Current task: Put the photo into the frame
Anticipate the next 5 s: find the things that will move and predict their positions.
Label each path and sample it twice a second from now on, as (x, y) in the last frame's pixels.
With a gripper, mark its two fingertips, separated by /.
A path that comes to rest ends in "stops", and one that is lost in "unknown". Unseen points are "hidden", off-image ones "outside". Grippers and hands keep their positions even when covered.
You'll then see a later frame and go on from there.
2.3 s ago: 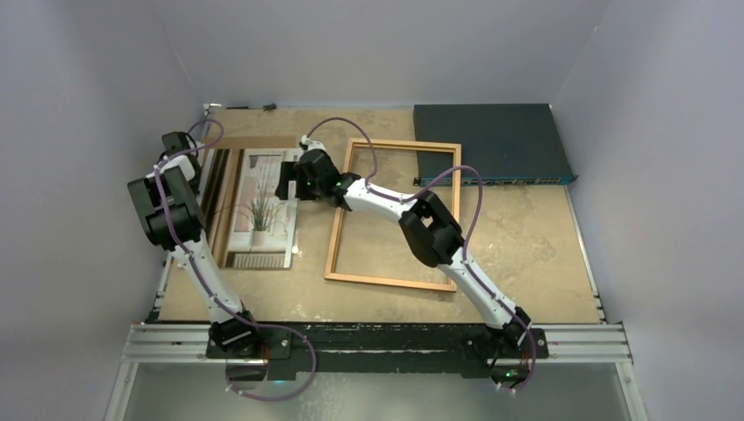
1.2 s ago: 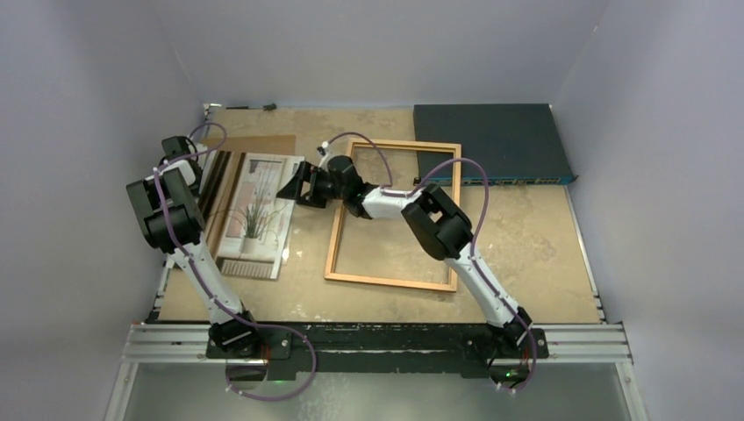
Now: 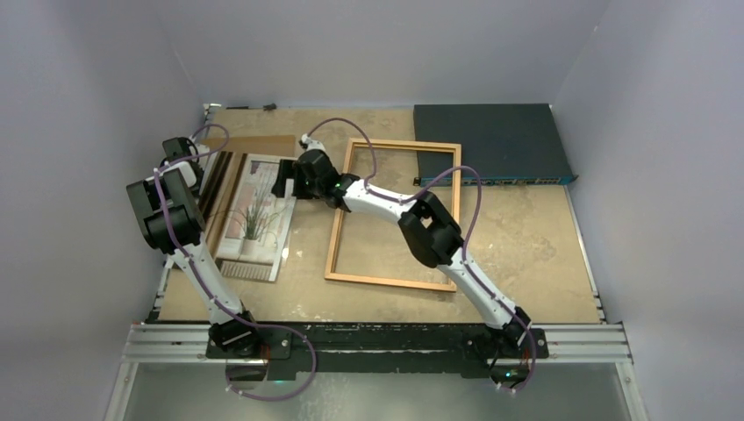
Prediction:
plant photo print: (236, 215) (236, 217) (221, 231) (216, 228) (219, 233) (221, 227) (216, 226) (217, 224) (221, 224) (226, 234) (227, 235)
clear plastic sheet: (244, 201) (244, 201) (244, 201) (244, 201) (244, 201) (242, 200) (242, 202) (251, 195) (281, 152) (342, 112) (427, 98)
robot's left gripper: (185, 198)/(186, 198) (185, 198)/(187, 198) (185, 199)/(187, 199) (185, 199)/(187, 199) (185, 199)/(187, 199) (186, 199)/(187, 200) (186, 200)/(187, 200) (186, 197)/(187, 197) (202, 187)/(204, 187) (218, 160)/(230, 163) (338, 168)/(349, 176)
robot's right gripper: (274, 190)/(301, 191) (269, 190)/(296, 192) (265, 202)/(286, 206) (253, 195)/(266, 198) (257, 212)/(271, 217) (270, 190)/(276, 197) (274, 189)/(276, 191) (290, 178)/(290, 178) (318, 128)/(318, 128) (378, 91)/(378, 91) (468, 81)/(468, 81)

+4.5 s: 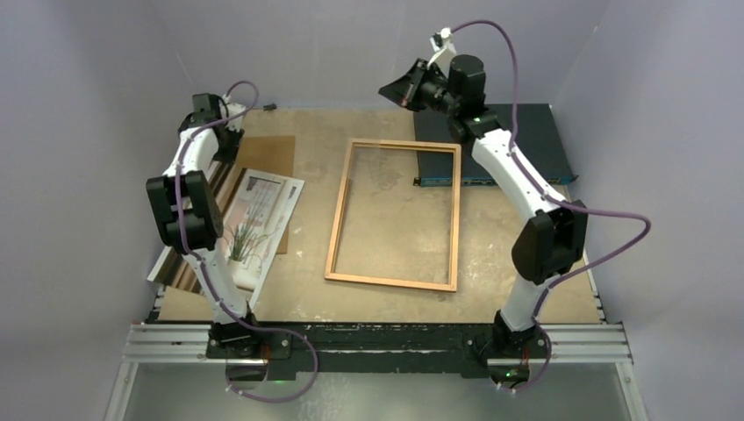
wooden picture frame: (398, 213) (398, 213) (390, 217) (379, 224) (361, 224) (356, 225) (352, 229) (356, 232) (358, 226) stops
clear plastic sheet: (346, 109) (433, 97) (457, 96) (449, 101) (438, 101) (431, 104) (427, 103) (423, 102) (421, 102) (359, 140) (342, 192)
robot's left gripper: (221, 159)/(232, 162) (340, 169)/(351, 177) (343, 176)/(349, 178) (323, 185)/(330, 187) (301, 193)/(307, 194) (298, 192)/(304, 192) (291, 196)/(297, 197) (299, 201)/(304, 201) (299, 198)/(310, 197) (261, 158)/(284, 155) (224, 165)/(250, 162)
robot's right gripper: (381, 90)/(381, 90) (471, 81)/(471, 82) (481, 100)/(482, 100) (476, 106)/(476, 107) (470, 106)/(470, 107) (464, 106)/(464, 106) (461, 104)/(462, 104) (459, 106)/(460, 106) (456, 104)/(457, 104) (406, 129)/(406, 129) (390, 176)/(390, 176)

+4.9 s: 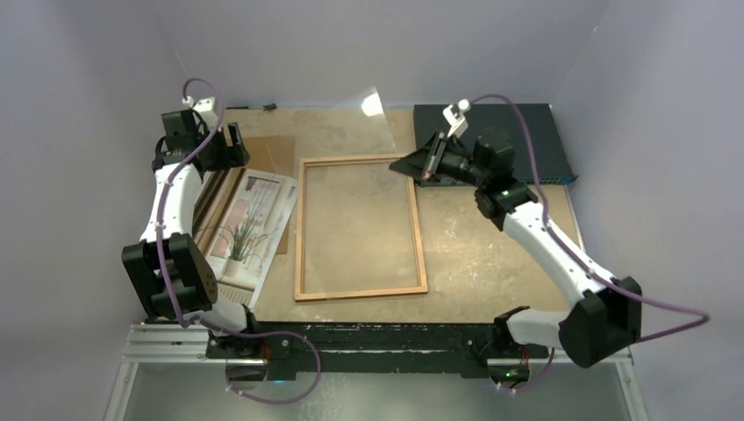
clear plastic sheet: (342, 190) (346, 209) (351, 214) (350, 213) (348, 211) (350, 213) (353, 216) (357, 221) stops
robot's left gripper: (222, 160)/(248, 157) (237, 184)/(260, 183) (273, 202)/(288, 205) (280, 212)/(288, 213) (240, 188)/(269, 188) (252, 204)/(281, 208) (273, 212)/(290, 216) (278, 212)/(294, 215) (282, 213)/(296, 217) (284, 217)/(297, 221) (291, 219)/(295, 220)
robot's right gripper: (392, 164)/(392, 164) (393, 185)/(393, 185) (392, 185)/(392, 185) (394, 171)/(394, 171) (386, 177)/(386, 177) (388, 182)/(388, 182) (392, 184)/(392, 185) (393, 189)/(393, 190) (396, 191)/(396, 191) stops

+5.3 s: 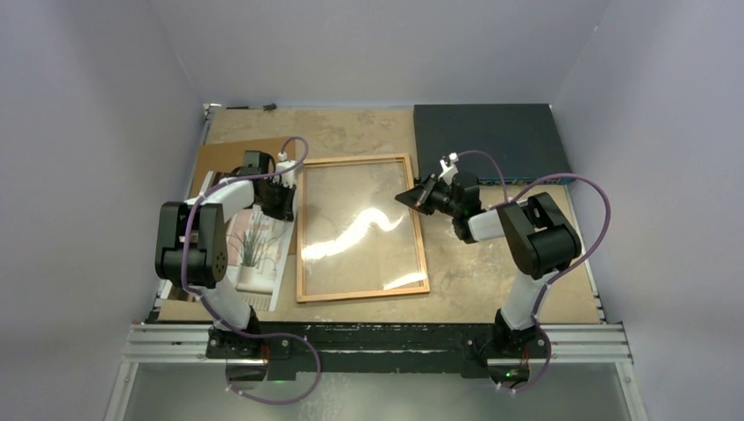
clear plastic sheet: (359, 226) (359, 226) (359, 226) (359, 227) (360, 226) (360, 225) (359, 223) (356, 217) (354, 216) (352, 210) (350, 208)
robot's right gripper: (397, 196)/(397, 196) (399, 199)/(399, 199) (400, 199)/(400, 199) (401, 198)/(401, 198) (403, 200)/(403, 200) (404, 199)/(404, 199) (402, 191)/(402, 191) (397, 188)/(397, 188) (394, 188)/(394, 188) (391, 181)/(391, 182) (389, 179)/(389, 179)

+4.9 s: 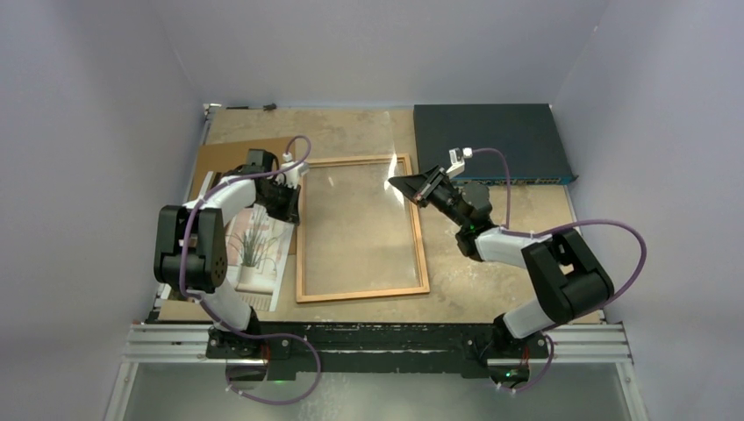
clear plastic sheet: (350, 208) (348, 211) (348, 213) (347, 214) (347, 217) (349, 222) (350, 225) stops
robot's left gripper: (299, 221)/(300, 222) (298, 225)/(299, 225) (289, 223)/(290, 224) (288, 228)/(288, 228) stops
robot's right gripper: (389, 179)/(389, 179) (385, 184)/(385, 185) (385, 186)/(385, 186) (385, 188)/(385, 188) (385, 190)/(385, 190) (389, 196)/(389, 196) (390, 198)/(390, 198) (389, 196)/(389, 196) (378, 196)/(382, 198) (370, 194)/(388, 200) (366, 195)/(392, 200)

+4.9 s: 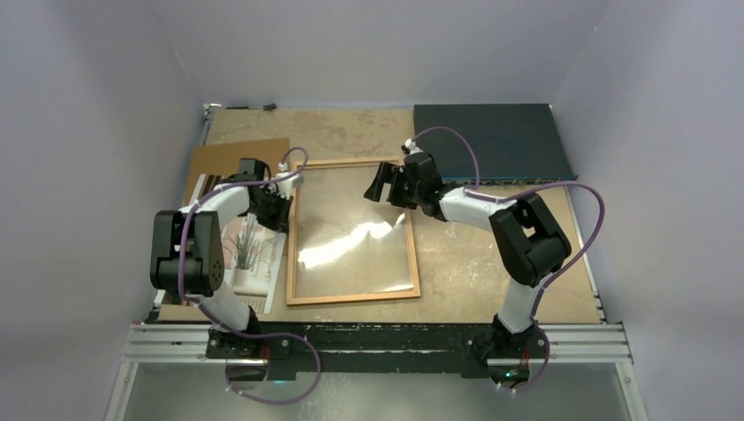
robot's right gripper: (365, 195)/(391, 200) (366, 194)/(391, 197) (366, 187)/(380, 190) (365, 191)/(389, 196) (369, 186)/(396, 189) (375, 188)/(403, 191) (375, 185)/(402, 186) (379, 216)/(394, 215) (389, 260)/(396, 259) (394, 268)/(402, 267) (390, 257)/(402, 256)

